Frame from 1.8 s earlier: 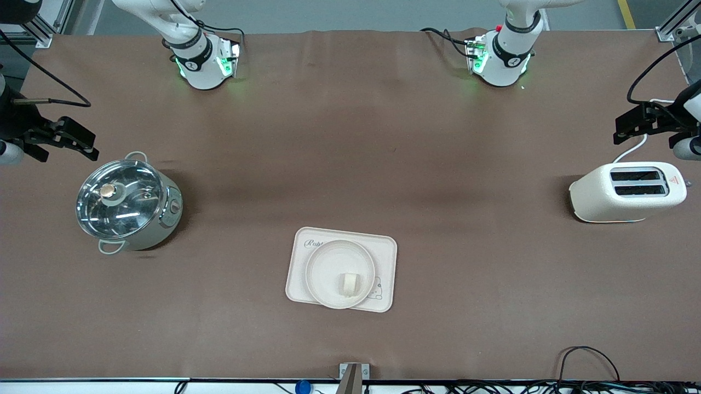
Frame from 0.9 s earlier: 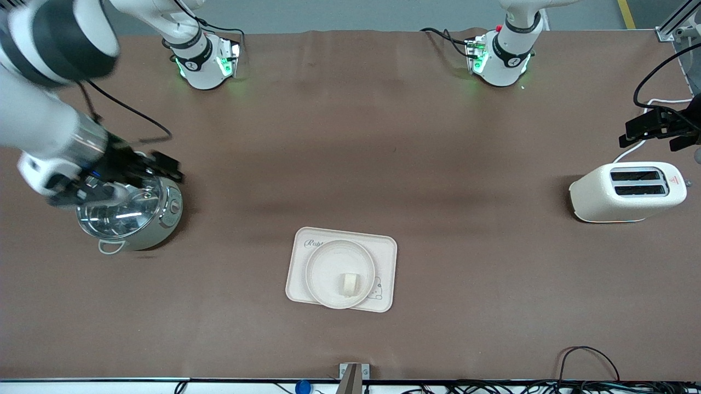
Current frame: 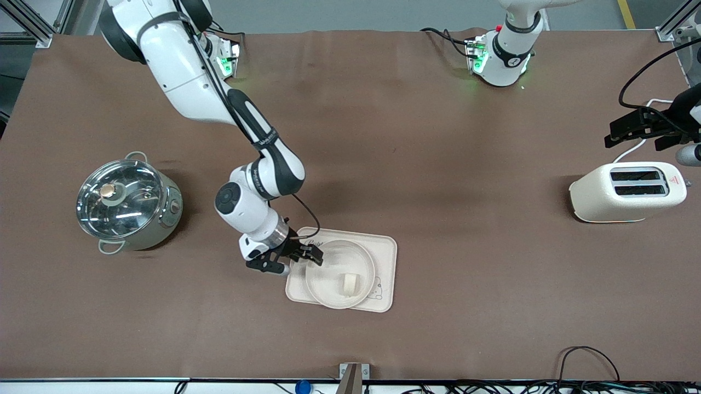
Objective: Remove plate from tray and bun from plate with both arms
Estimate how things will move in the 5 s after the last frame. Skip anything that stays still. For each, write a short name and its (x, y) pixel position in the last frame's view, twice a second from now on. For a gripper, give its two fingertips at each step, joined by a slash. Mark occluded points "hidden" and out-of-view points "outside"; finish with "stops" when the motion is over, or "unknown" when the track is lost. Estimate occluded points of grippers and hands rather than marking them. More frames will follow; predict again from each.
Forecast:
round white plate: (340, 274) (340, 275) (351, 259) (367, 209) (373, 191) (375, 187) stops
small pale bun: (349, 283) (350, 284) (362, 268) (378, 218) (384, 199) (386, 195) (388, 191) (389, 190) (389, 190) hidden hidden
robot's left gripper: (608, 144)/(654, 146) (605, 144)/(651, 146) (586, 143)/(632, 144) (535, 140)/(576, 134) (503, 135)/(540, 128) (471, 143)/(507, 136) (440, 187)/(473, 182) (391, 175)/(423, 176) (381, 179)/(409, 181) (377, 193)/(405, 193) (375, 194)/(403, 194)
robot's right gripper: (296, 260)/(319, 263) (310, 266)/(314, 267) (317, 260)/(318, 260) (339, 204)/(340, 204) (344, 181)/(351, 181) (312, 205)/(336, 205) (206, 240)/(236, 238) (93, 219)/(128, 217) (37, 153)/(81, 153) (23, 141)/(69, 141) (24, 149)/(70, 149)

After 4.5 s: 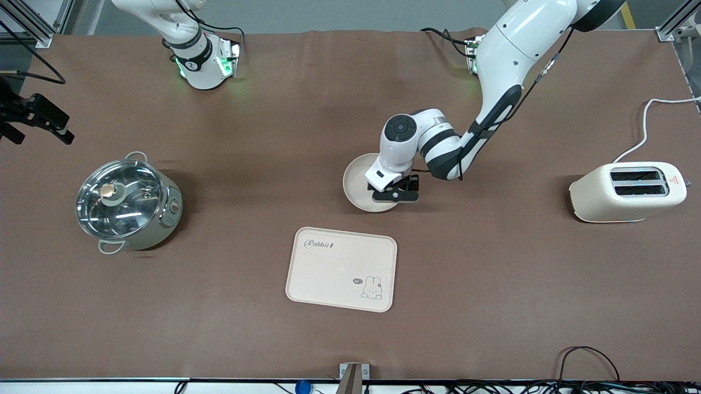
robot's left gripper: (377, 193)/(405, 193) (375, 194)/(403, 194) (370, 190)/(398, 188) (364, 189)/(392, 187) (364, 188)/(388, 185) (372, 189)/(385, 188) (382, 190)/(384, 189) (433, 197)/(435, 197) (483, 239)/(485, 238) (486, 245)/(488, 245) (479, 243)/(481, 242)

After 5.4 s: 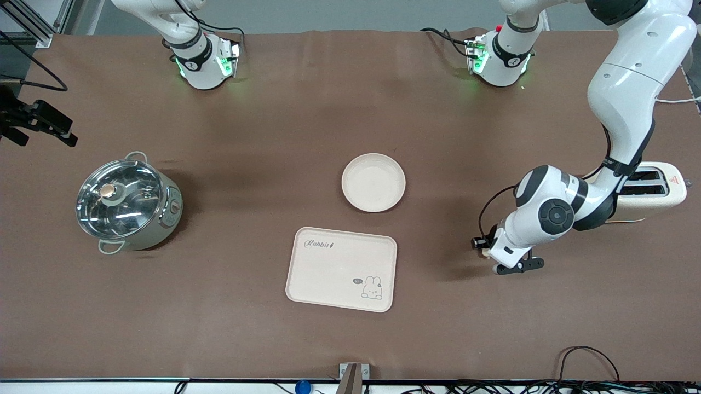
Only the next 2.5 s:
robot's left gripper: (477, 247)/(492, 244) (484, 255)/(513, 249) (522, 229)/(560, 220) (580, 187)/(627, 180) (613, 167)/(657, 158) (606, 163)/(650, 154)

